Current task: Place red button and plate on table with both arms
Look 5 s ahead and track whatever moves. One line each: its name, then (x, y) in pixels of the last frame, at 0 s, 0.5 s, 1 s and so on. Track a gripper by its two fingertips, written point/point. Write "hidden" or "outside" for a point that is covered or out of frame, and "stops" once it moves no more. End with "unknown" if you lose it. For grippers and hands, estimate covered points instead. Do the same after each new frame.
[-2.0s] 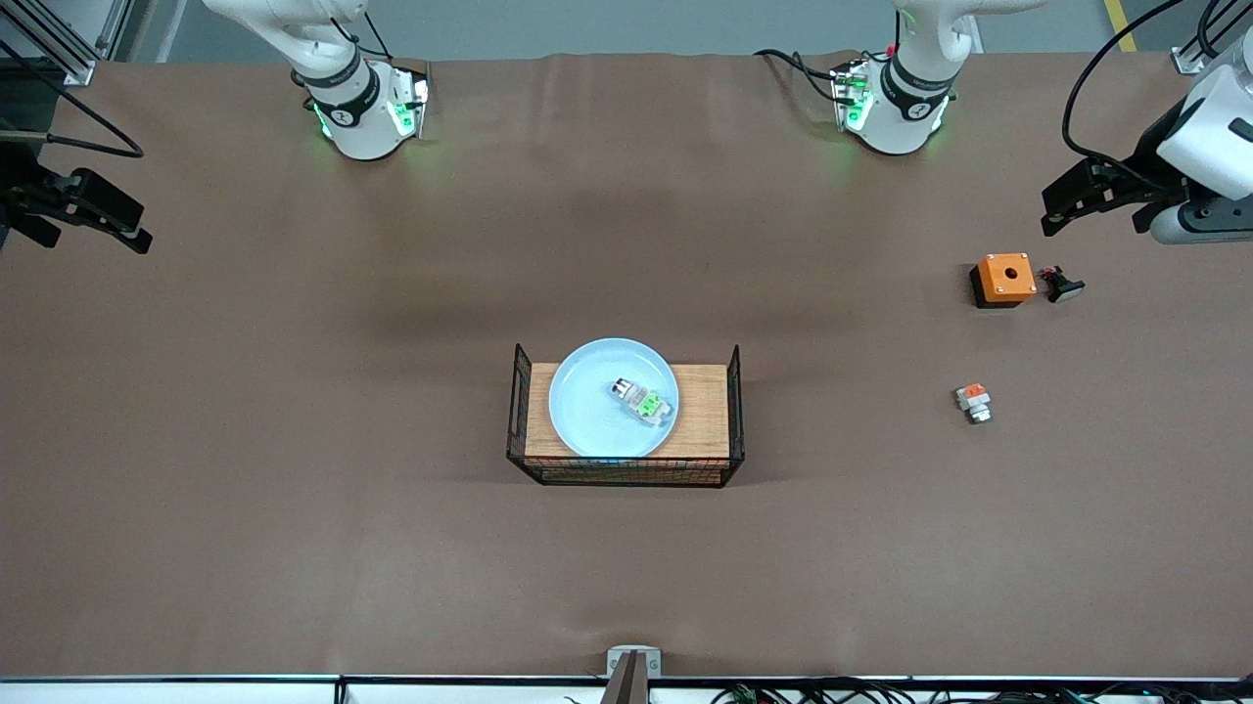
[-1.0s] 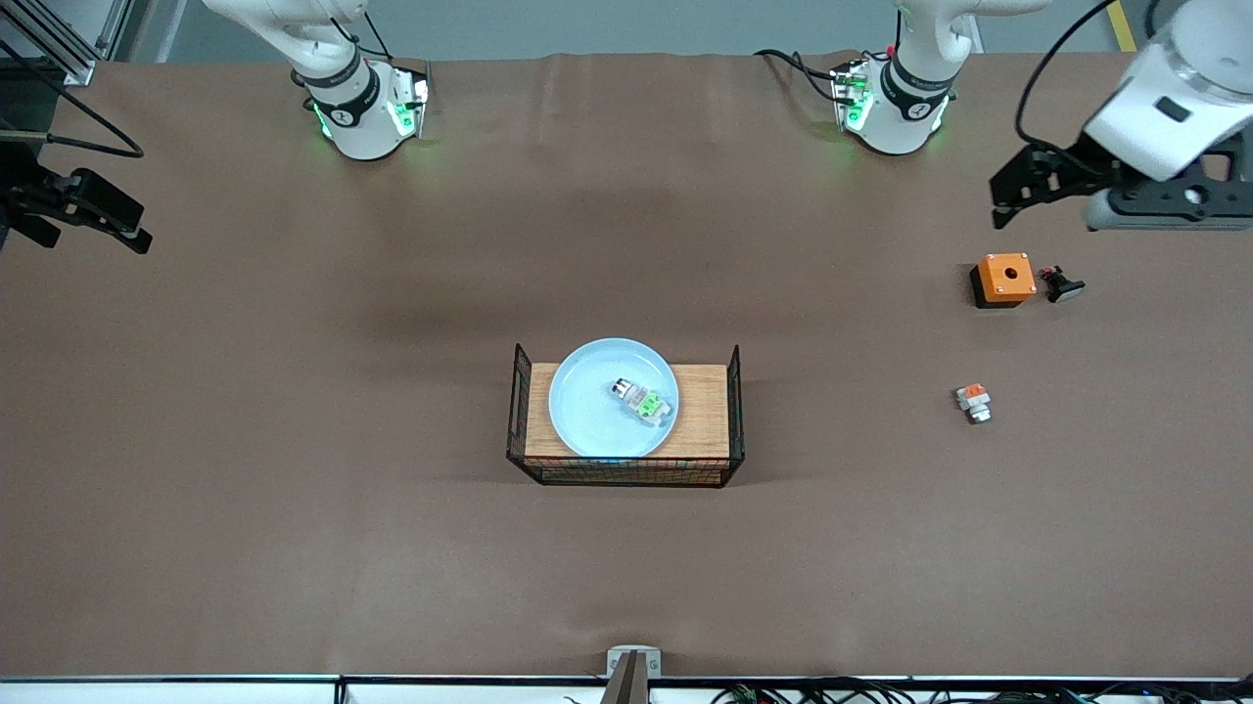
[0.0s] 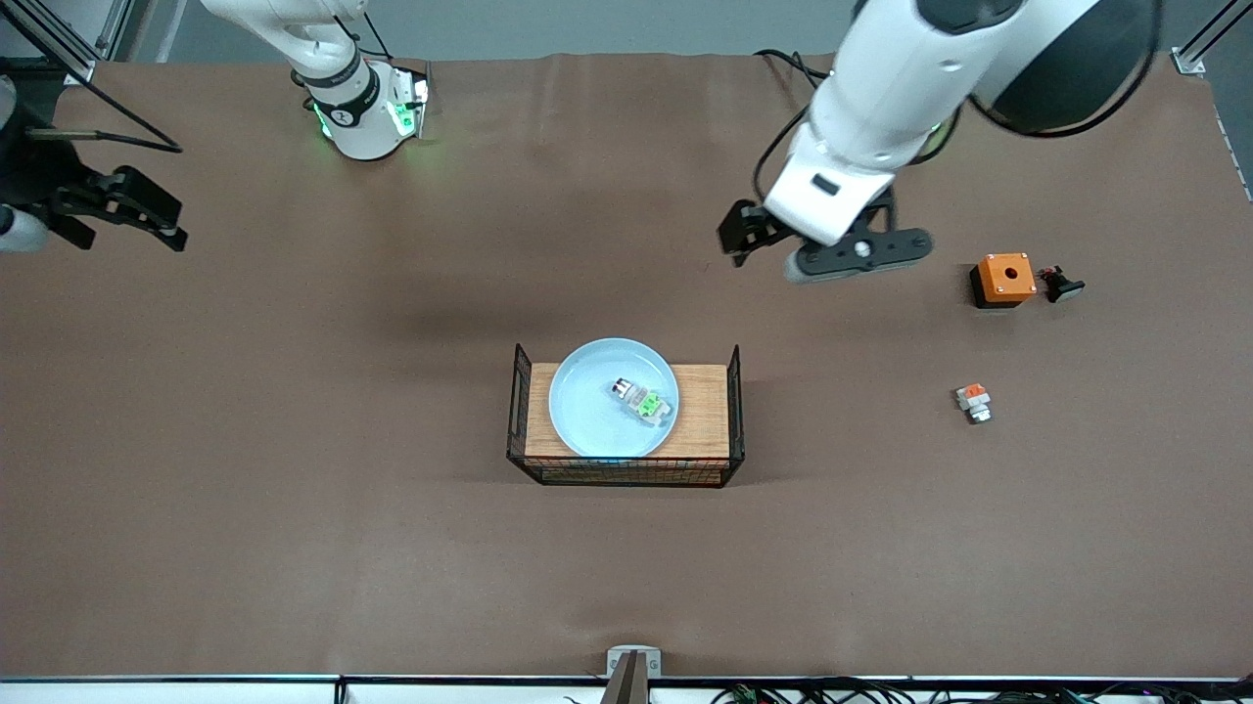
green and white push button: (642, 401) (642, 401) (642, 401) (642, 401) (642, 401) (642, 399) (660, 394) (767, 386) (901, 398) (984, 416) (1036, 428)
robot's left gripper: (741, 258)/(814, 247) (662, 306)/(727, 293) (632, 374)/(685, 353) (616, 396)/(663, 375) (617, 416)/(661, 395) (624, 412)/(648, 401) (637, 394)/(663, 382) (752, 391)/(779, 376) (898, 407)/(927, 392) (989, 420)/(1018, 411) (1022, 433)/(1049, 428)
robot's right gripper: (93, 242)/(178, 244) (181, 223)/(263, 231) (230, 202)/(303, 228) (284, 202)/(349, 236) (319, 215)/(383, 246) (344, 209)/(410, 237) (412, 213)/(471, 248) (524, 221)/(564, 267) (579, 258)/(604, 307) (589, 287)/(610, 335) (597, 313)/(614, 354)

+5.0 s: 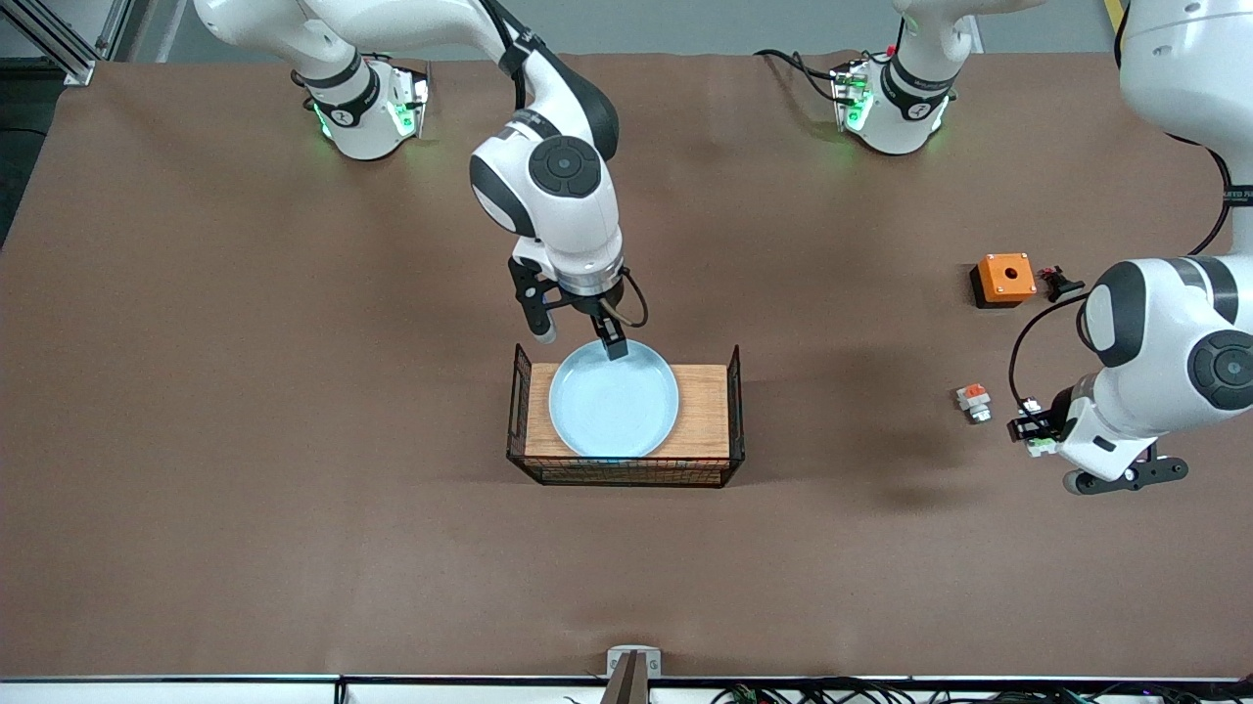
light blue plate: (613, 397) (613, 397) (613, 397) (634, 394) (636, 393) (623, 377) (564, 298) (370, 309) (325, 344) (292, 379) (286, 399)
robot's left gripper: (1021, 434)/(1048, 428) (1034, 427)/(1059, 425) (1022, 425)/(1046, 423) (1012, 429)/(1067, 426) (1049, 414)/(1116, 412) (1093, 394)/(1170, 388) (1122, 372)/(1205, 365) (1147, 349)/(1235, 339) (1138, 313)/(1223, 304) (1092, 253)/(1179, 248) (1063, 224)/(1148, 221)
robot's right gripper: (597, 312)/(614, 354) (602, 324)/(615, 355) (609, 334)/(615, 350) (617, 342)/(617, 344) (616, 345)/(617, 346) (600, 316)/(601, 318) (521, 233)/(522, 235) (296, 271)/(298, 271) (212, 335)/(214, 336) (223, 368)/(225, 368) (223, 392)/(224, 392)

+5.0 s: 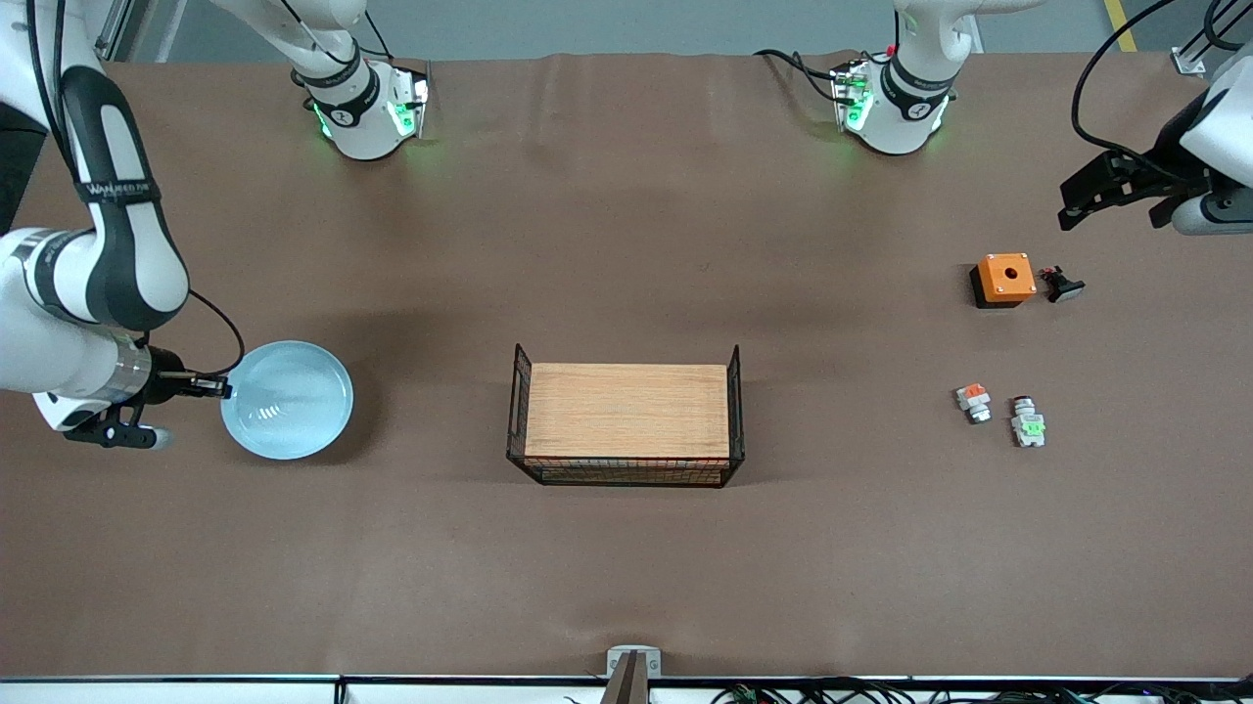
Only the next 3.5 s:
light blue plate: (286, 399) (297, 408) (296, 419) stops
robot's left gripper: (1065, 225)/(1149, 222) (1047, 225)/(1130, 224) (1039, 226)/(1122, 224) stops
robot's right gripper: (223, 391)/(225, 391) (235, 403)/(236, 403) (240, 415)/(241, 415) (237, 418)/(258, 420) (190, 400)/(244, 407) (148, 338)/(214, 343) (90, 282)/(168, 286) (59, 278)/(137, 283)

